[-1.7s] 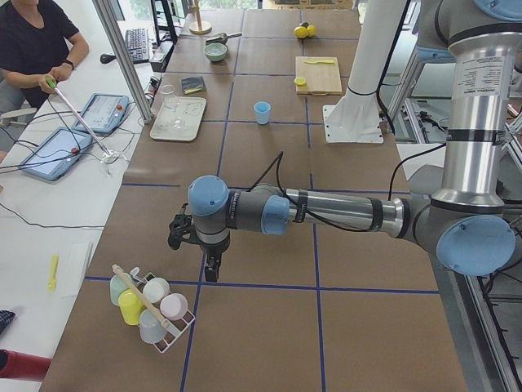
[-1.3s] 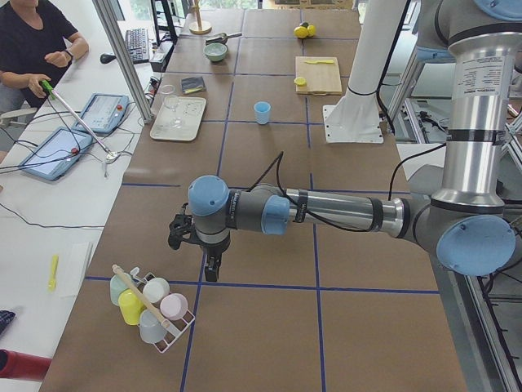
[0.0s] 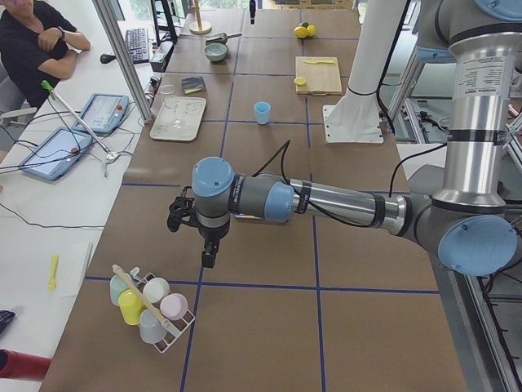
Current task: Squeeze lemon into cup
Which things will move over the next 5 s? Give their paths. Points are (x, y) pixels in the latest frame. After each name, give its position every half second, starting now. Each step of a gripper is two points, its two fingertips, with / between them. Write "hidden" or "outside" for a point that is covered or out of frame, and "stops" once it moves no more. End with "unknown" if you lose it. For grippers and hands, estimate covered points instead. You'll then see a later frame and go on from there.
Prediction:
robot's left gripper: (211, 263)/(218, 235) (209, 255)/(217, 228) (209, 251)/(217, 224) (211, 245)/(219, 219) stops
robot's right gripper: (252, 26)/(252, 20) (262, 46)/(263, 40) (280, 68)/(281, 61) (294, 79)/(294, 71) (300, 83)/(300, 75) (302, 86)/(301, 77) stops

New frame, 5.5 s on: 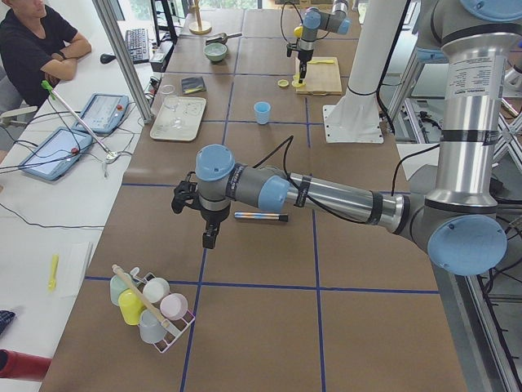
yellow lemon slice: (298, 78) (295, 73) (292, 69) (277, 78) (266, 90) (261, 96) hidden hidden hidden hidden hidden
robot's left gripper: (211, 245)/(219, 219) (211, 245)/(219, 220) (211, 246)/(219, 220) (211, 247)/(219, 221) (212, 251)/(220, 225) (212, 252)/(220, 226) (210, 252)/(218, 226) (209, 251)/(217, 225) (219, 229)/(226, 205) (231, 199)/(236, 178) (241, 207)/(245, 187)
robot's right gripper: (300, 84)/(299, 80) (300, 83)/(299, 79) (296, 76)/(296, 72) (279, 86)/(280, 82) (265, 101)/(267, 96) (262, 106)/(264, 101) (262, 108)/(263, 101) (260, 107)/(263, 96) (251, 91)/(253, 80) (244, 62)/(245, 53) (243, 32)/(242, 25)

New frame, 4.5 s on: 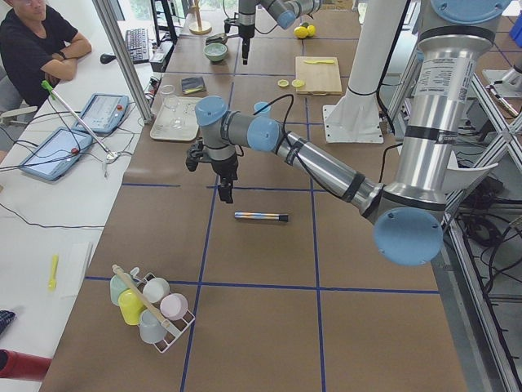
steel muddler with black tip: (261, 216) (261, 216) (261, 216) (261, 216) (261, 216) (256, 202) (251, 188) (245, 157) (239, 118) (232, 79) (237, 75)
robot's left gripper: (230, 201)/(235, 180) (241, 205)/(245, 185) (244, 223)/(248, 204) (248, 225)/(250, 206) (250, 222)/(251, 209) (251, 218)/(252, 213) (246, 196)/(247, 190) (219, 152)/(222, 148) (214, 107)/(217, 103) (222, 70)/(225, 65) (234, 66)/(237, 61)
robot's right gripper: (245, 65)/(246, 56) (243, 34)/(242, 27) (246, 19)/(245, 14) (249, 19)/(248, 14) (249, 18)/(247, 13) (248, 17)/(246, 12) (248, 16)/(246, 11) (247, 15)/(246, 8) (253, 11)/(251, 4) (261, 7)/(259, 1) (264, 5)/outside

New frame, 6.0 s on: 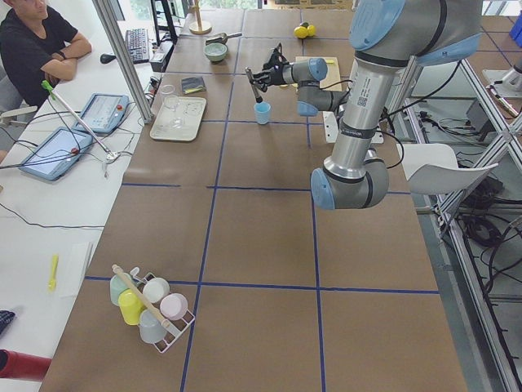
steel muddler with black tip: (254, 86) (257, 89) (258, 92) (258, 95) (259, 98) (250, 83) (243, 99) (237, 121) (244, 146) (260, 172) (260, 190)
robot's left gripper: (250, 83)/(252, 78) (253, 87)/(256, 82) (253, 91)/(255, 87) (254, 99)/(256, 95) (255, 95)/(257, 91) (248, 78)/(250, 74) (235, 92)/(238, 87) (226, 115)/(230, 110) (233, 145)/(234, 140) (252, 173)/(253, 168) (254, 193)/(254, 189)

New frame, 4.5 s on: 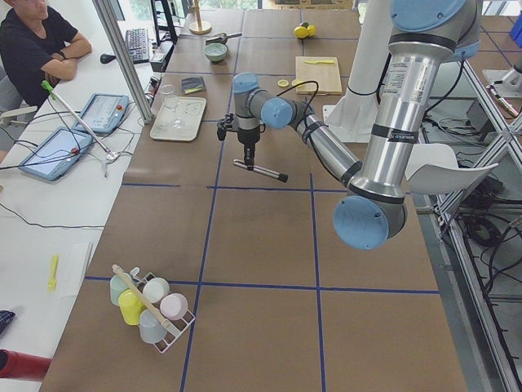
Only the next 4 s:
steel muddler with black tip: (260, 170) (260, 189) (259, 201) (258, 208) (258, 208) (258, 208) (258, 208) (258, 208) hidden
robot's left gripper: (250, 170)/(251, 166) (254, 192)/(255, 187) (248, 204)/(249, 199) (247, 207)/(248, 198) (230, 203)/(232, 186) (200, 208)/(208, 189) (195, 241)/(208, 218) (209, 267)/(219, 241) (215, 279)/(223, 252)
robot's right gripper: (261, 0)/outside outside outside outside (263, 3)/outside (260, 6)/(260, 0) (255, 9)/(255, 4) stops

